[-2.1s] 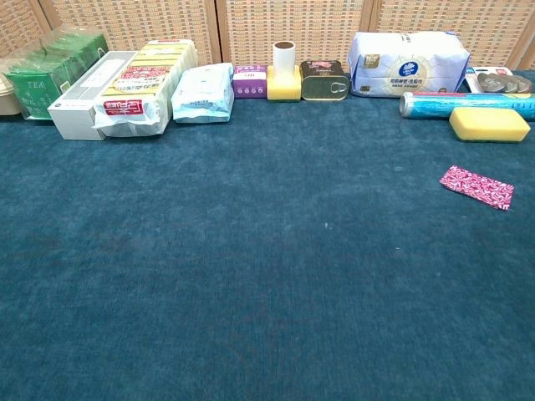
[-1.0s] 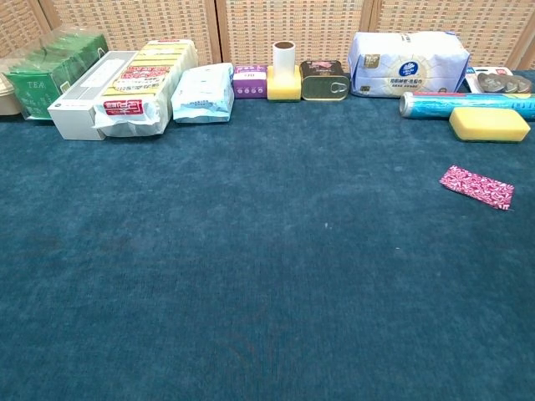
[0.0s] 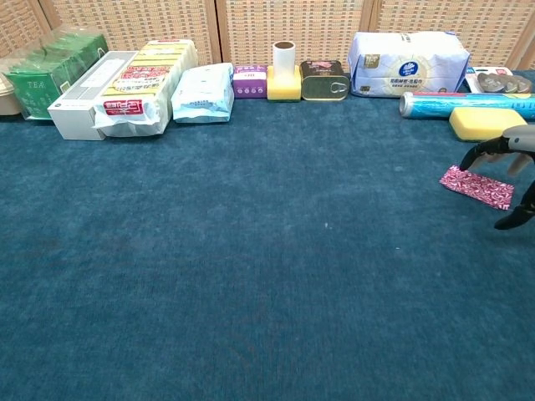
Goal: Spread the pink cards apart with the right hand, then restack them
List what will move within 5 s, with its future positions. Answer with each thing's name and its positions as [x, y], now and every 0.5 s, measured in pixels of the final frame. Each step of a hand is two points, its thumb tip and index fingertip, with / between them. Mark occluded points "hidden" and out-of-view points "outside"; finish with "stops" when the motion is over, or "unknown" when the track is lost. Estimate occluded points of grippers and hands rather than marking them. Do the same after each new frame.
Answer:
pink patterned card: [476, 187] [475, 188] [455, 191] [421, 198] [386, 210] [362, 222] [355, 226] stops
pink patterned card: [476, 187] [476, 188] [472, 189] [469, 190] hidden [469, 190] [469, 190] [469, 190] [469, 190] [448, 188] [417, 189]
five-fingered robot hand: [497, 226]/[462, 168] [492, 232]/[459, 177] [471, 239]/[439, 183] [440, 248]/[407, 190] [408, 264]/[372, 203] [397, 258]/[358, 193] [453, 227]/[414, 163] [499, 223]/[461, 163] [514, 241]/[477, 185] [495, 243]/[461, 187] [463, 243]/[431, 187]

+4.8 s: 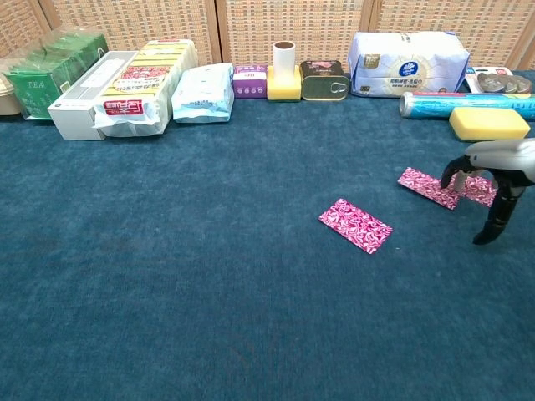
pink patterned card: [430, 188] [398, 190] stops
pink patterned card: [472, 186] [472, 186] [472, 186] [472, 186] [472, 186] [472, 186] [472, 186] [472, 186] [471, 187] [461, 184] [428, 185]
five-fingered robot hand: [476, 241]/[443, 186] [445, 245]/[413, 188] [456, 212]/[428, 154] [484, 182]/[469, 126] [495, 182]/[495, 133] [482, 193]/[485, 149] [473, 200]/[480, 162] [473, 204]/[481, 168] [471, 203]/[479, 174] [463, 199]/[467, 173] [431, 200]/[436, 173]

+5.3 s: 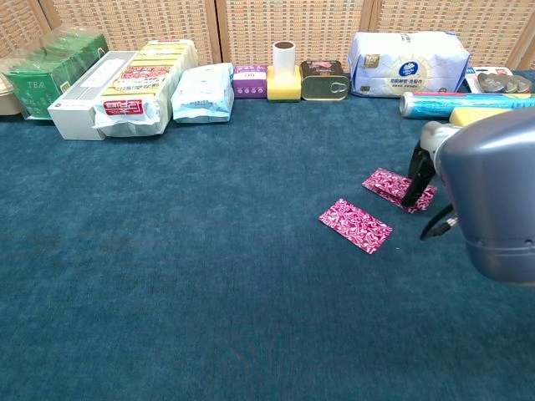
five-fingered robot hand: [405, 204]/[411, 176] [396, 201]/[404, 175] [392, 204]/[400, 177] [392, 203]/[399, 175] [390, 198]/[396, 170] [381, 200]/[385, 171] [359, 219]/[361, 184] [350, 231]/[354, 191] [352, 240]/[357, 198] [352, 243]/[358, 201] [351, 241]/[355, 203]

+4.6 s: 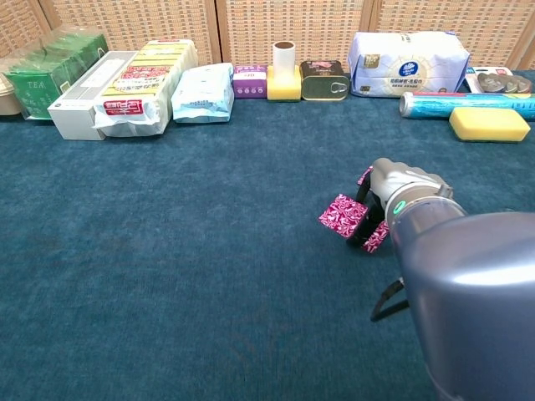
pink patterned card: [355, 223] [353, 222] [350, 215] [360, 190] [376, 176] [383, 177] [386, 177] [388, 177] [387, 179] [386, 180] [386, 185]
five-fingered robot hand: [352, 243]/[358, 201] [350, 240]/[355, 204] [349, 234]/[352, 197] [360, 208]/[364, 174] [374, 190]/[379, 161] [379, 187]/[385, 162] [380, 186]/[388, 162] [384, 188]/[391, 162] [384, 190]/[390, 164] stops

